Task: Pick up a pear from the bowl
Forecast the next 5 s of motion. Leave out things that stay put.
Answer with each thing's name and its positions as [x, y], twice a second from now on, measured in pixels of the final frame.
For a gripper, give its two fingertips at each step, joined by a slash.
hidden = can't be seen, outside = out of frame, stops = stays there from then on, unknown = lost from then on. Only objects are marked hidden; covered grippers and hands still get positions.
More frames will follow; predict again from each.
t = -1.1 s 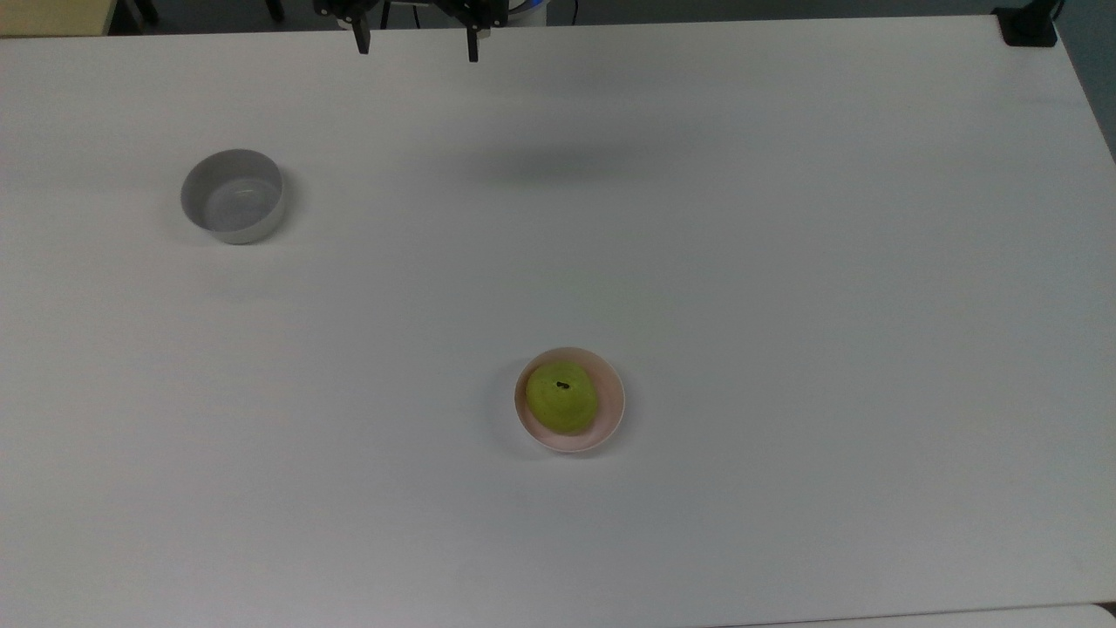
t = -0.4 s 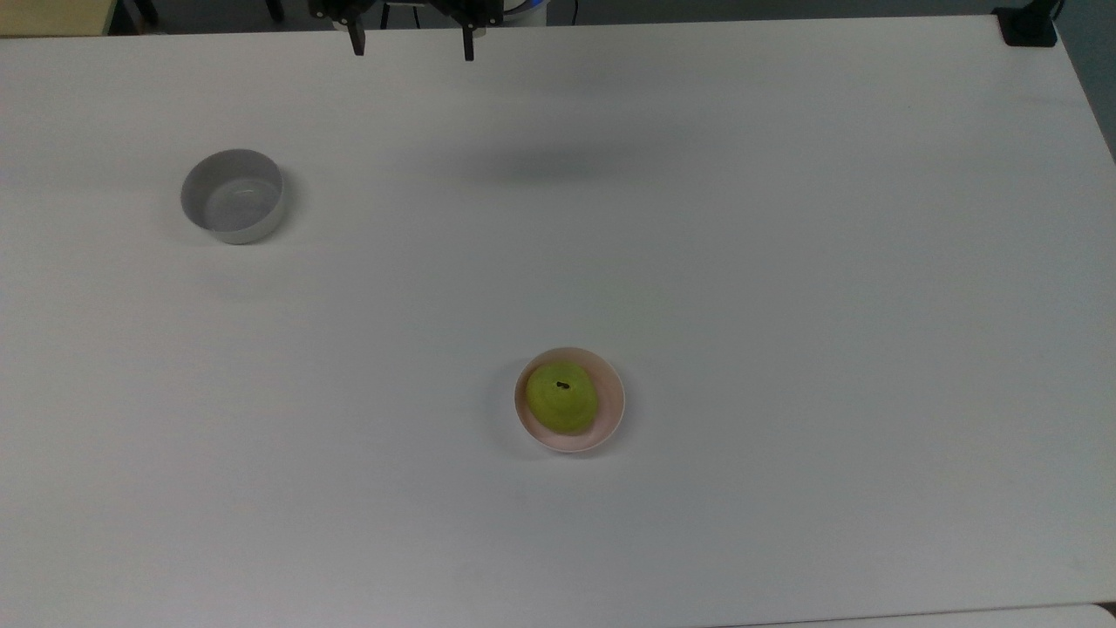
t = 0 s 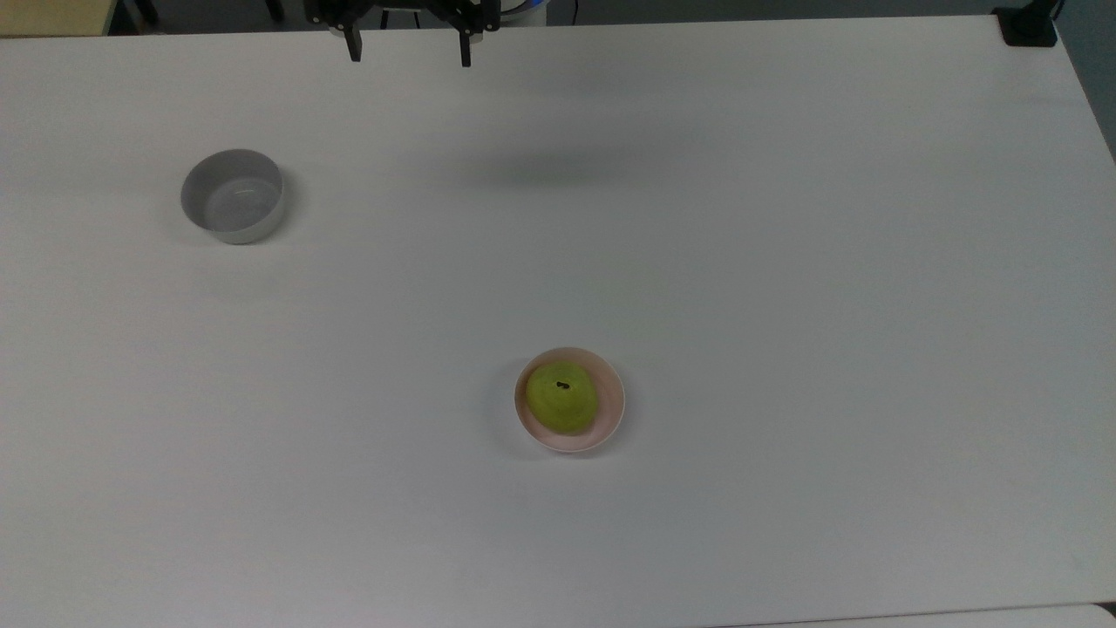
gripper: [363, 55]/[462, 59] [370, 134]/[471, 137] [447, 243]/[542, 237] [503, 333]/[590, 323] [524, 370]/[607, 357] [533, 386]/[613, 372] [534, 402]/[611, 388] [531, 405]/[601, 393] [537, 407]/[593, 397] [537, 407]/[593, 398] [537, 389]/[598, 380]

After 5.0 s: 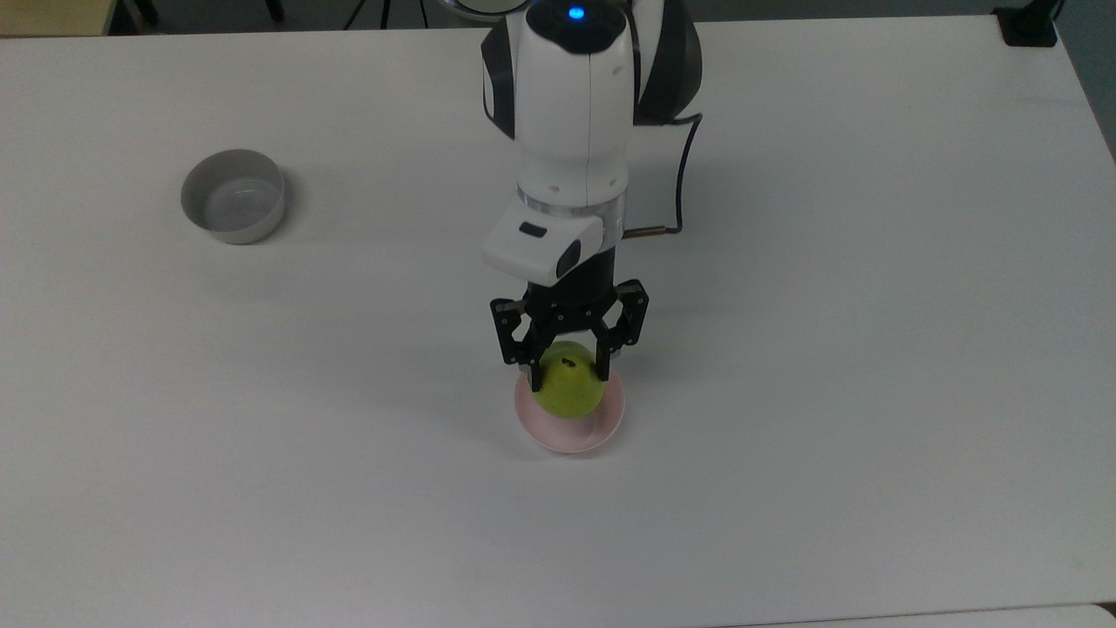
green pear: [568, 380] [568, 350] [504, 360] [387, 396] [348, 423] [357, 438] stops
gripper: [537, 388]/[598, 378] [542, 349]/[609, 342] [473, 359]/[539, 358] [343, 395]/[408, 397] [308, 420]/[372, 421] [326, 441]/[386, 441] [315, 438]/[396, 437] [306, 436]/[395, 436] [327, 383]/[425, 385] [413, 223]/[513, 221] [429, 94]/[525, 93]

